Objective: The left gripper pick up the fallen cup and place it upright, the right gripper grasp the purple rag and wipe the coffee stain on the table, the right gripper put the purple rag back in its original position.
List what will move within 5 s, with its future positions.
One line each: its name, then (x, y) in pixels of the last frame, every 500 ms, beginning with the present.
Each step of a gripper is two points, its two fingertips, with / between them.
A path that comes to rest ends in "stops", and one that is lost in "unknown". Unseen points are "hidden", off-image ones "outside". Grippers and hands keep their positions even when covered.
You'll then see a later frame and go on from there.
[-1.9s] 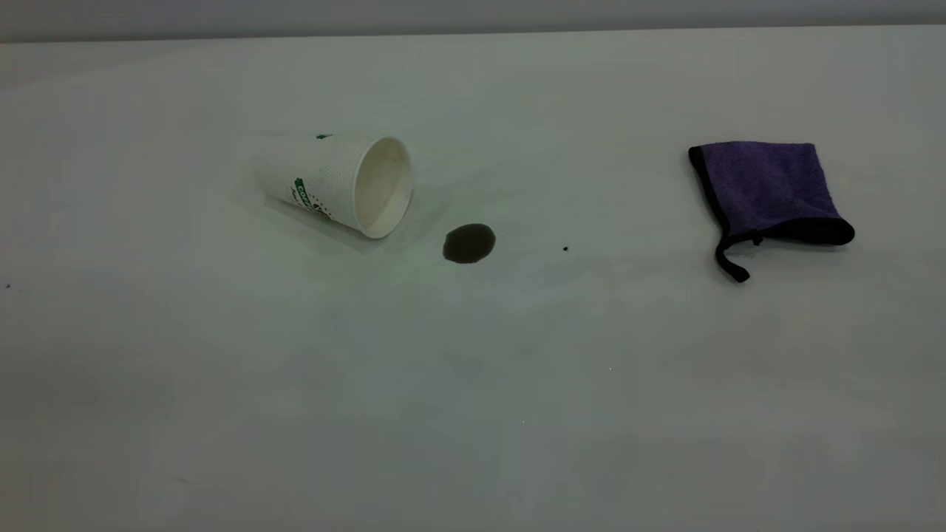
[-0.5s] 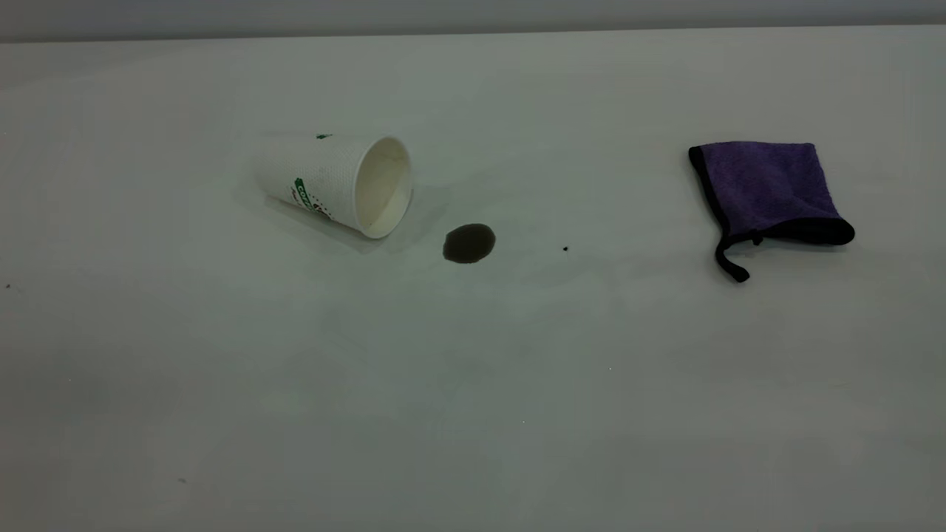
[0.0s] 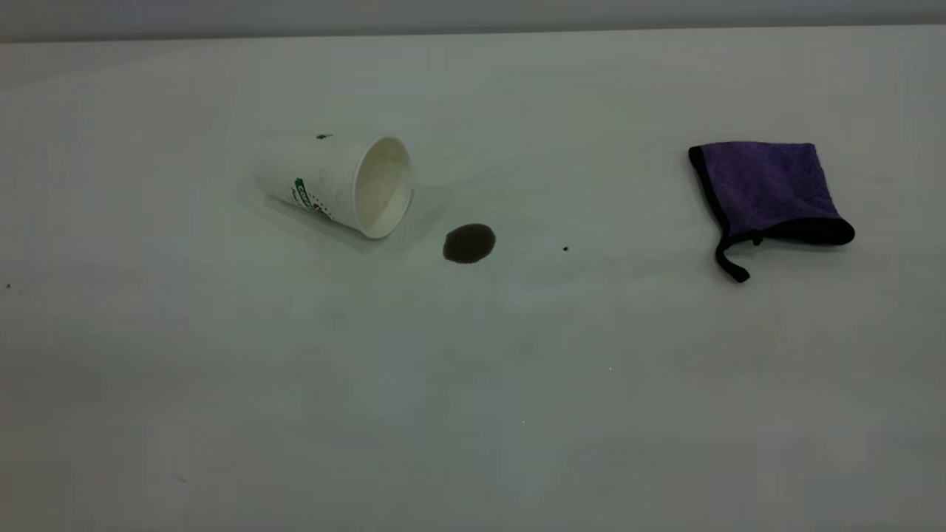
white paper cup: (337, 183) (337, 183) (337, 183) (337, 183) (337, 183) (337, 180) (336, 92) (336, 58) (340, 93) (344, 116) (344, 120)
robot's left gripper: outside outside outside (248, 38)/(326, 92) (353, 110)/(409, 158) (338, 121)/(376, 170) (337, 42)/(339, 43) outside (314, 69)/(316, 69) (311, 80)/(332, 81) outside

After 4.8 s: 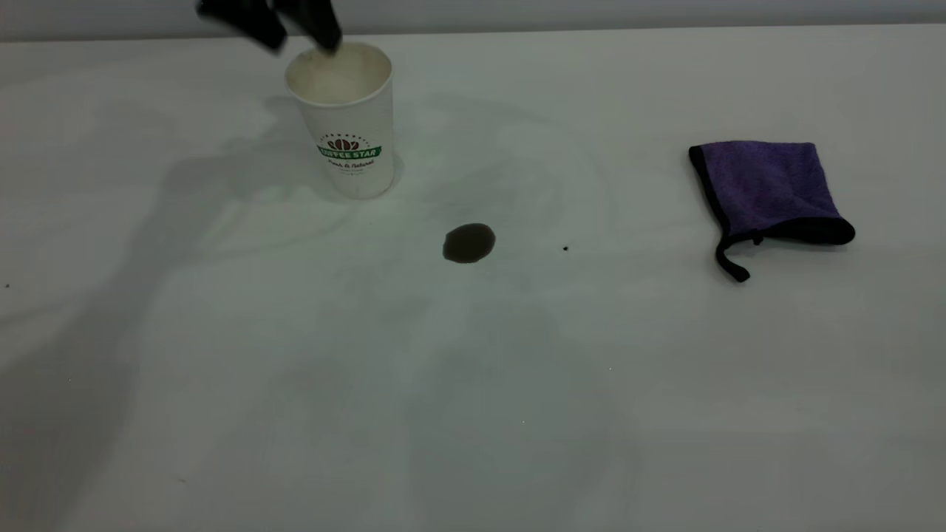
robot's left gripper: (285, 35)/(342, 35) outside outside outside outside outside outside stops

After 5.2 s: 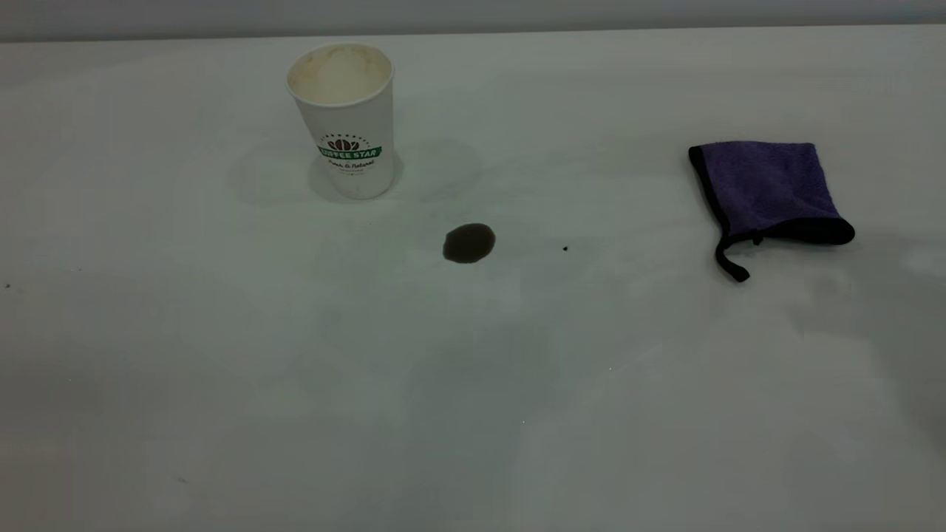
purple rag with black trim: (769, 195) (769, 195) (769, 195) (766, 195) (704, 200) (582, 205) (456, 239) (471, 249) (566, 209) (511, 235) (709, 169)
robot's right gripper: outside (804, 147)/(870, 139) (768, 162)/(826, 151) (763, 184)/(812, 175) (768, 178)/(773, 177) (564, 152)/(568, 150) (448, 199)/(453, 196) (459, 241)/(463, 239) (582, 183)/(587, 181) (484, 224)/(489, 221) (721, 154)/(727, 153)

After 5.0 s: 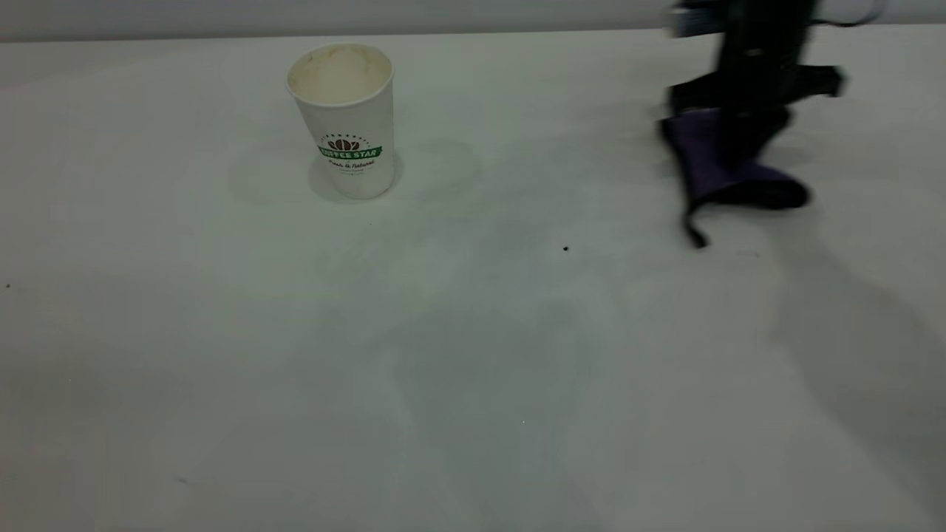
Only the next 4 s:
purple rag with black trim: (727, 163) (777, 165) (786, 166) stops
robot's right gripper: (739, 152)/(744, 151) (786, 123)/(832, 119) outside outside outside outside outside outside outside

